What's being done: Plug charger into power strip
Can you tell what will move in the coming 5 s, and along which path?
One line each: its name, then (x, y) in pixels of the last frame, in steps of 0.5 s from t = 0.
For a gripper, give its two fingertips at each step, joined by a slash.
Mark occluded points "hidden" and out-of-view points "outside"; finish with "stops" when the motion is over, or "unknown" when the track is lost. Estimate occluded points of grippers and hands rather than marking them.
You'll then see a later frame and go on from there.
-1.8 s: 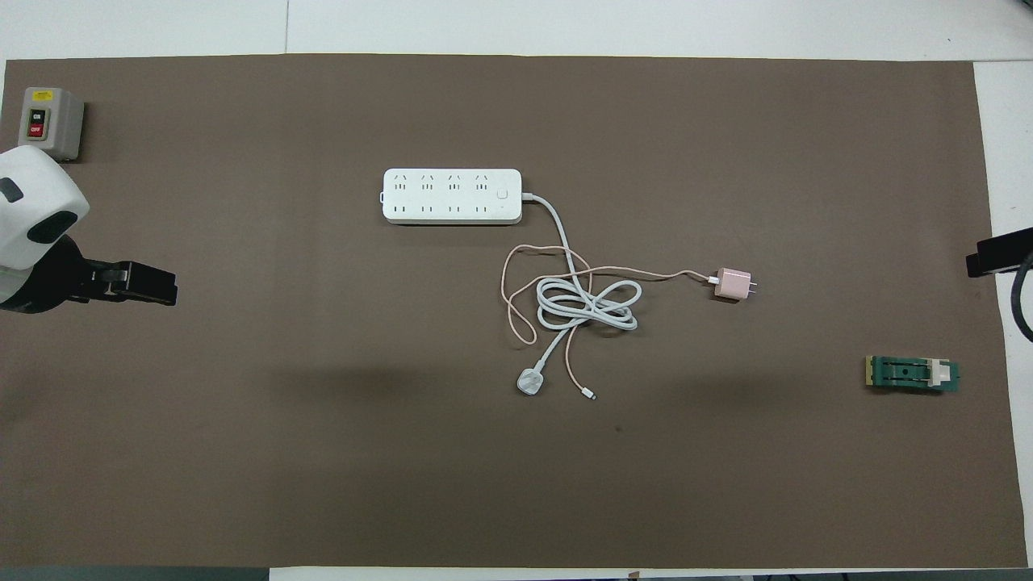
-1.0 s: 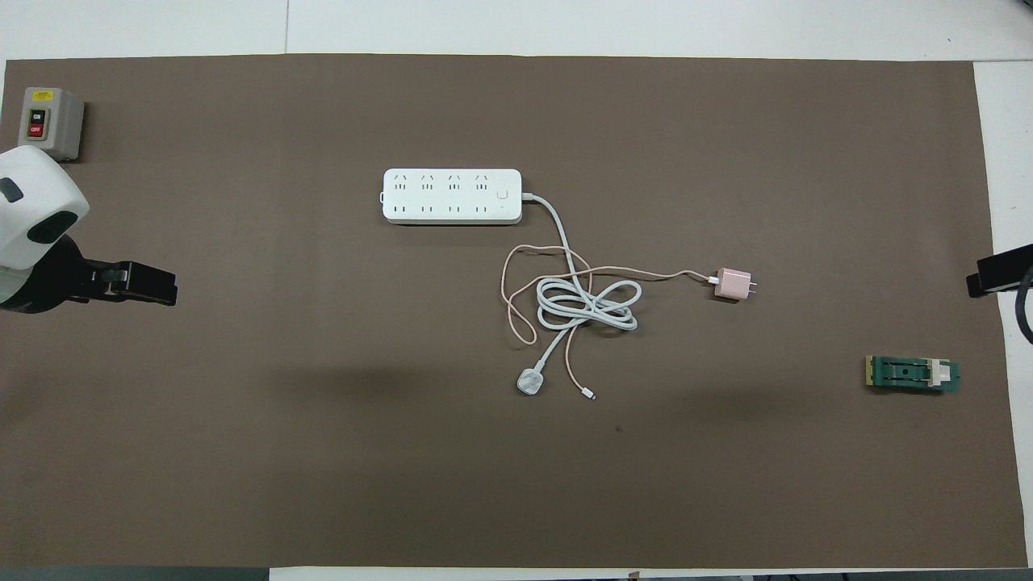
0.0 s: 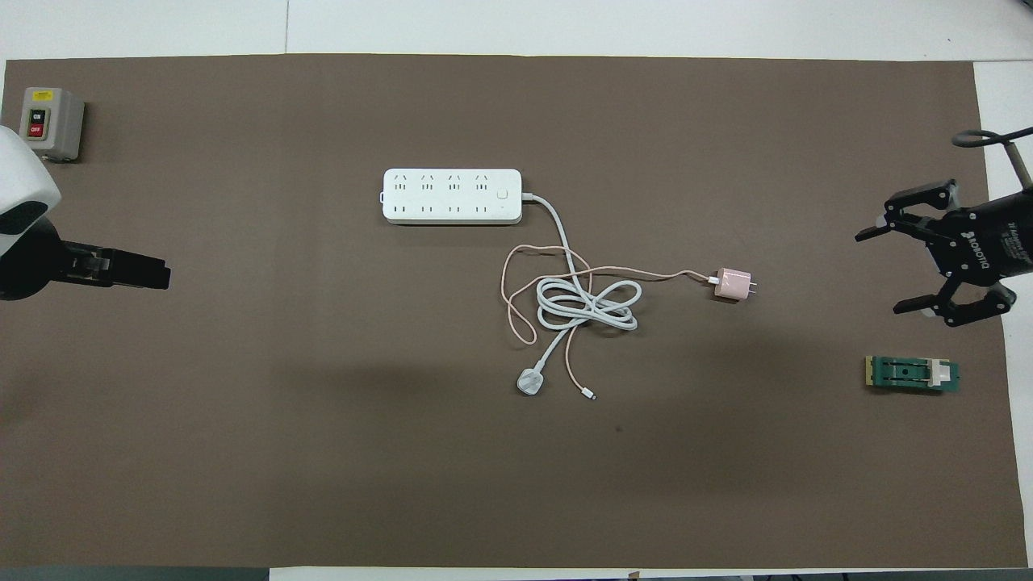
pink charger: (733, 284) (733, 284) (733, 284) (733, 284) (733, 284) (733, 284) (729, 284) (689, 254) (604, 225) (525, 227) (474, 240)
robot's left gripper: (161, 277)/(78, 270) (220, 256)/(173, 258) (296, 255)/(293, 272) (344, 267)/(369, 283) (398, 270)/(420, 283) (425, 263)/(433, 273) (432, 267)/(438, 280) (445, 264)/(454, 281) (453, 268)/(463, 284) stops
robot's right gripper: (896, 304)/(860, 238) (816, 298)/(805, 232) (769, 314)/(760, 256) (754, 319)/(745, 263) (746, 321)/(739, 266) (738, 316)/(733, 265) (732, 302)/(730, 274) (693, 271)/(690, 241) (609, 237)/(605, 203) (527, 242)/(523, 206) (483, 262)/(479, 226)

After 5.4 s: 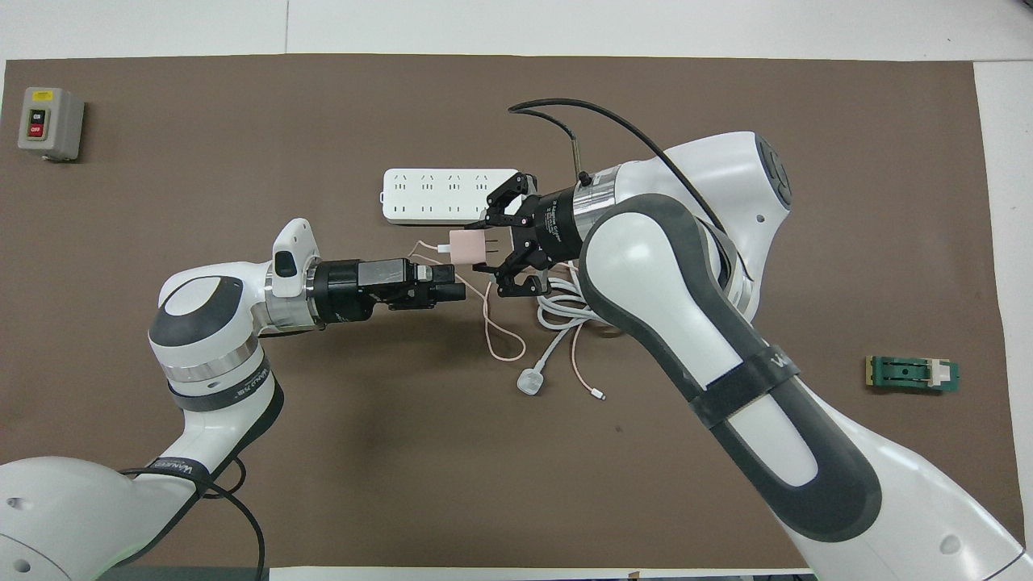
pink charger: (467, 245) (467, 247) (467, 247) (467, 247) (467, 247) (468, 246) (463, 231) (456, 213) (400, 175) (319, 181) (259, 210)
robot's left gripper: (451, 271)/(462, 288) (437, 257)/(450, 276) (439, 240)/(449, 260) (448, 236)/(455, 256) (457, 241)/(460, 252) (458, 243)/(460, 251) (459, 251)/(460, 257) (446, 211)/(446, 218) (400, 171)/(393, 179) (315, 178)/(303, 189) (254, 201)/(236, 208)
robot's right gripper: (476, 267)/(471, 231) (476, 268)/(471, 232) (476, 268)/(471, 232) (476, 268)/(471, 232) (476, 268)/(471, 232) (476, 268)/(472, 232) (480, 277)/(476, 208) (494, 263)/(493, 194) (557, 238)/(557, 166) (646, 253)/(634, 180) (758, 251)/(726, 181)

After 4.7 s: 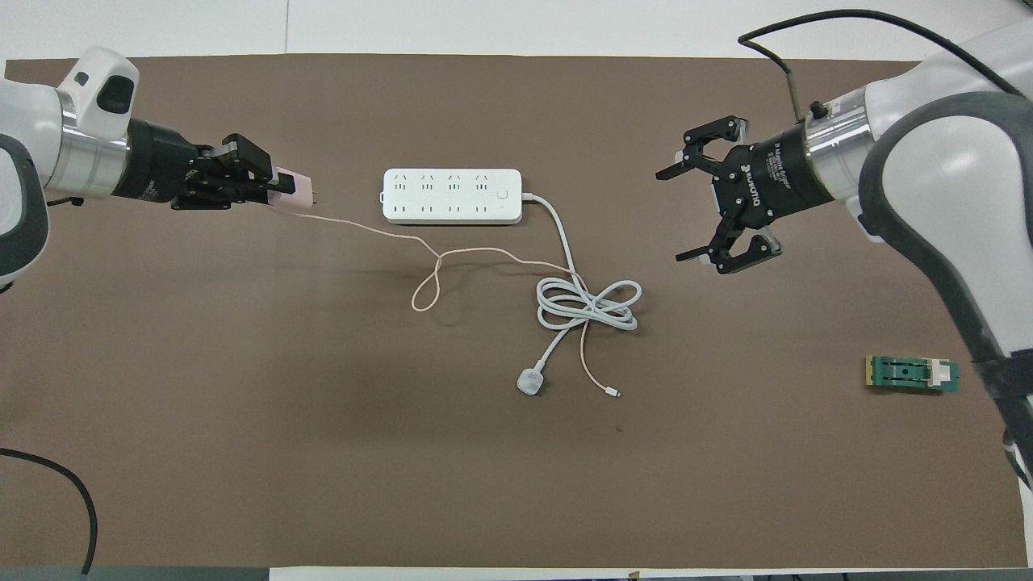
pink charger: (290, 189) (246, 219) (230, 229) (204, 226) (196, 220) (239, 208) (308, 171) (353, 160) (377, 174) hidden (392, 195)
robot's left gripper: (287, 184)/(272, 194) (245, 218)/(226, 225) (227, 229)/(207, 234) (208, 221)/(185, 228) (199, 216)/(176, 227) (241, 195)/(231, 219) (306, 161)/(308, 184) (345, 138)/(349, 159) (378, 162)/(380, 182) (385, 172)/(387, 192) (389, 182)/(390, 201)
robot's right gripper: (680, 254)/(662, 180) (789, 250)/(746, 187) (909, 231)/(836, 205) (1002, 253)/(912, 249) (1019, 261)/(925, 264) (1017, 269)/(923, 272) stops

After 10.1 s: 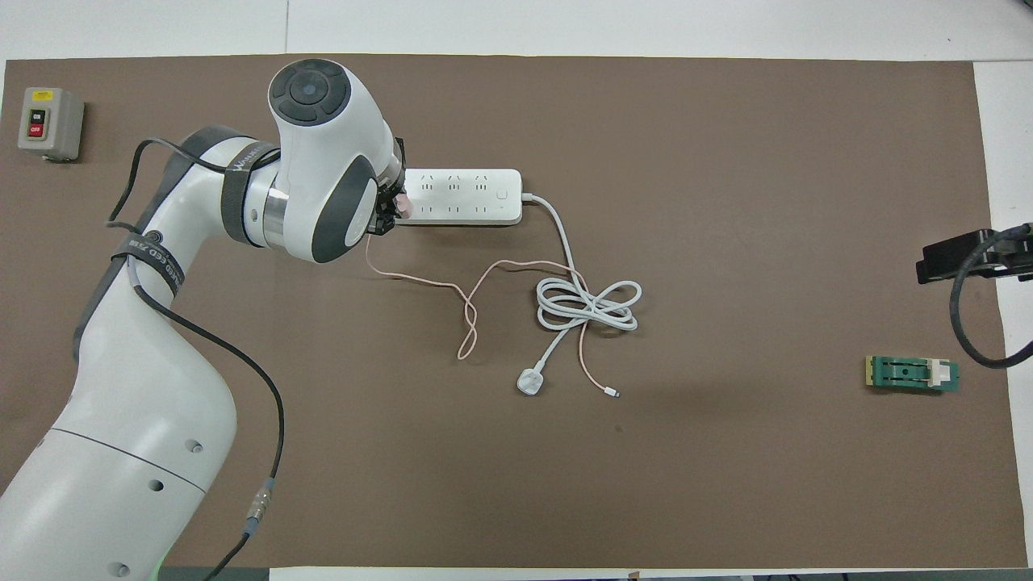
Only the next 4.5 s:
robot's left gripper: (399, 193)/(395, 213) (399, 194)/(395, 213) (405, 188)/(393, 232) (374, 157)/(354, 215) (322, 151)/(277, 204) (204, 158)/(133, 190) (142, 240)/(60, 263) (143, 274)/(59, 285) stops

